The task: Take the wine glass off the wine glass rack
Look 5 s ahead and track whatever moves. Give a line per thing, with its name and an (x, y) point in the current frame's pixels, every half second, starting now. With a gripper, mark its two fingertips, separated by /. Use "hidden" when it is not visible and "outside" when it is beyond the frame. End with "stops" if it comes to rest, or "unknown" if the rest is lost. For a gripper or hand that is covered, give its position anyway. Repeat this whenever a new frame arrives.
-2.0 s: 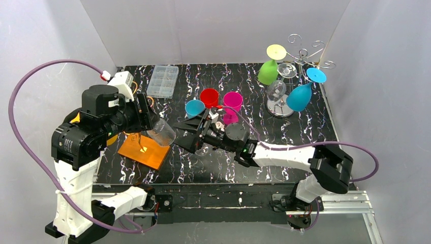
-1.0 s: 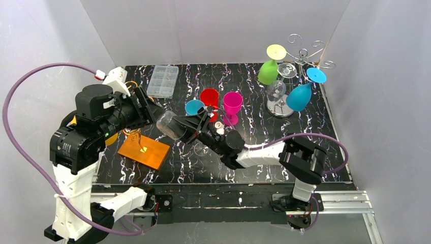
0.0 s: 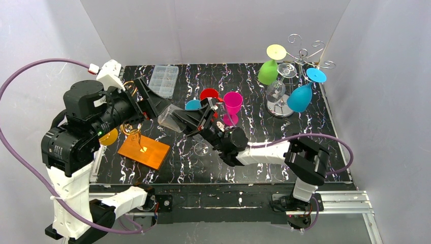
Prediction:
clear wine glass: (168, 117) (177, 119) (217, 111) (247, 119) (247, 132) (245, 140) (243, 144) stops
robot's left gripper: (150, 105)/(170, 101) (147, 97)/(168, 94) (152, 95)/(171, 94) (155, 96)/(175, 95) (157, 98)/(177, 96) (158, 101)/(178, 100) (157, 102)/(177, 100) (155, 103)/(175, 102) (151, 105)/(172, 104) (131, 103)/(155, 100) (86, 104)/(117, 95)
robot's right gripper: (174, 112)/(171, 114) (182, 114)/(181, 115) (213, 109)/(214, 109) (241, 118)/(244, 119) (236, 138)/(240, 138) (239, 143)/(242, 143) (236, 145)/(240, 144) (234, 144)/(239, 144) (231, 140)/(242, 139) (230, 130)/(245, 128) (222, 118)/(241, 115)

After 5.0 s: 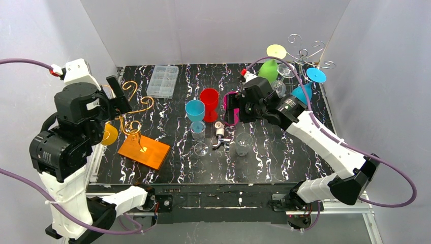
orange wine glass: (102, 131) (102, 131) (102, 131) (101, 131) (100, 130) (100, 130) (98, 131) (97, 128) (98, 124) (101, 120) (106, 121)
robot's left gripper: (94, 102)/(124, 94) (75, 117)/(102, 104) (67, 122)/(92, 105) (66, 126)/(87, 107) (68, 128)/(86, 108) (69, 125)/(87, 106) (71, 127)/(89, 109) (74, 123)/(88, 109) (72, 121)/(86, 106) (75, 116)/(89, 102) (80, 111)/(94, 97)
robot's right gripper: (224, 119)/(244, 116) (217, 123)/(235, 117) (215, 126)/(233, 120) (214, 129)/(231, 122) (218, 131)/(235, 123) stops

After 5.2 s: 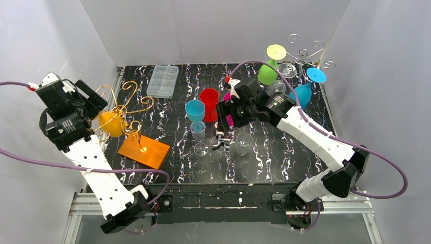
orange wine glass: (108, 121) (106, 138) (88, 134) (78, 129) hidden (90, 68) (139, 47) (174, 59) (185, 64) (193, 66) (200, 69)
robot's left gripper: (85, 114)/(100, 101) (82, 131)/(98, 117) (63, 133)/(81, 118) (38, 116)/(59, 101) (34, 88)/(57, 73) (67, 48)/(86, 37) (123, 41)/(135, 32) (156, 53)/(163, 43) (165, 57)/(169, 48) (166, 57)/(169, 49) (176, 61)/(179, 53)
robot's right gripper: (218, 129)/(236, 122) (220, 132)/(237, 125) (221, 133)/(239, 126) (221, 130)/(239, 123) (217, 123)/(235, 116) (215, 114)/(234, 108) (204, 81)/(220, 79) (205, 73)/(214, 73) (211, 74)/(216, 74) (220, 76)/(224, 75) (208, 74)/(212, 75)

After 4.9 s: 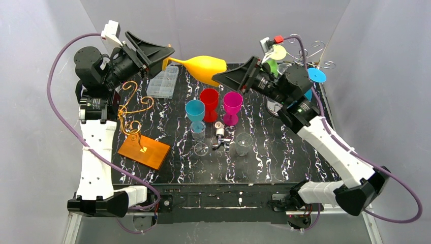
orange wine glass: (199, 68) (207, 70) (218, 70) (233, 84) (238, 122) (232, 151) (224, 159) (220, 160) stops
robot's left gripper: (170, 58)/(173, 50) (181, 63)/(182, 55) (185, 66)/(187, 54) (185, 72)/(194, 65) (194, 87)/(210, 86) (177, 89)/(197, 89) (158, 83)/(180, 82) (160, 85)/(182, 85) (160, 85)/(182, 85) stops
robot's right gripper: (213, 76)/(218, 75) (211, 70)/(212, 71) (218, 68)/(218, 68) (234, 86)/(234, 86) (228, 131)/(228, 131) (224, 157)/(225, 157) (215, 164)/(215, 164) (212, 166)/(214, 164) (204, 166)/(214, 159) (204, 166)/(217, 157) (204, 153)/(221, 143)

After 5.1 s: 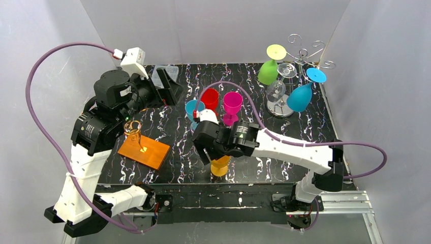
robot's left gripper: (162, 87)/(184, 87) (169, 87)/(191, 87) (175, 89)/(195, 91) (176, 90)/(196, 92) stops
robot's right gripper: (204, 157)/(220, 148) (227, 105)/(248, 102) (278, 62)/(303, 66) (279, 63)/(304, 66) (276, 66)/(300, 70) (276, 68)/(297, 71) (277, 69)/(295, 72) (277, 69)/(295, 72) (277, 68)/(296, 71) (275, 66)/(294, 69) (275, 61)/(293, 65)

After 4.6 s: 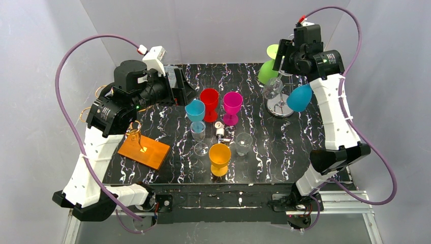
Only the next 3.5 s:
clear wine glass: (275, 82) (275, 81) (275, 79) (278, 77) (282, 76) (285, 78) (284, 83) (282, 86)
robot's left gripper: (178, 90)/(198, 93) (178, 90)/(198, 92) (179, 90)/(199, 92) (179, 90)/(199, 92) (180, 90)/(199, 92) (184, 90)/(203, 92) (195, 95)/(213, 96) (228, 105)/(243, 104)
robot's right gripper: (276, 66)/(294, 69) (275, 63)/(293, 66) (274, 62)/(292, 65) (279, 59)/(297, 63) (282, 59)/(301, 62) (286, 61)/(306, 65) (284, 67)/(303, 71) (278, 71)/(296, 76)

